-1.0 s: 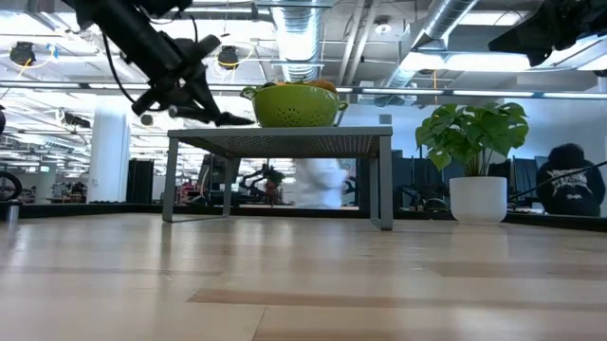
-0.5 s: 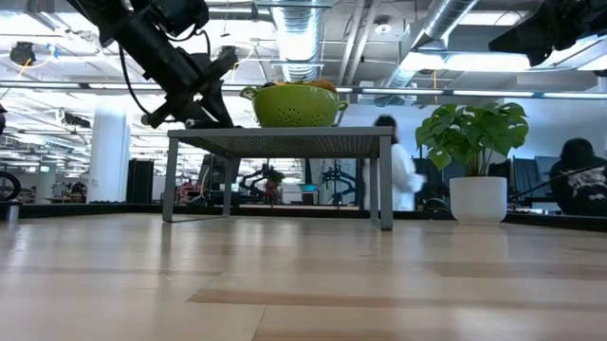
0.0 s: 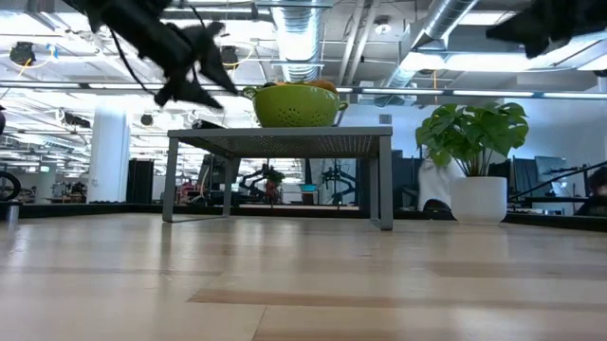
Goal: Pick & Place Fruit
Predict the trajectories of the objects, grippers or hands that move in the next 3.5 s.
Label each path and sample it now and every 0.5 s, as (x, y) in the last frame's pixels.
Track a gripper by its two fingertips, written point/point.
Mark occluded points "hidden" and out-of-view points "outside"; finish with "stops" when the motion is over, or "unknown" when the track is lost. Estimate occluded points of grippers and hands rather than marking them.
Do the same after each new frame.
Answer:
robot's left gripper: (223, 114)/(237, 101) (226, 48)/(229, 42) (185, 50)/(185, 50) (170, 54)/(170, 54) stops
robot's right gripper: (485, 40)/(485, 40) (435, 44)/(435, 44) (418, 76)/(418, 76) (450, 76)/(450, 76) (465, 78)/(465, 78) stops

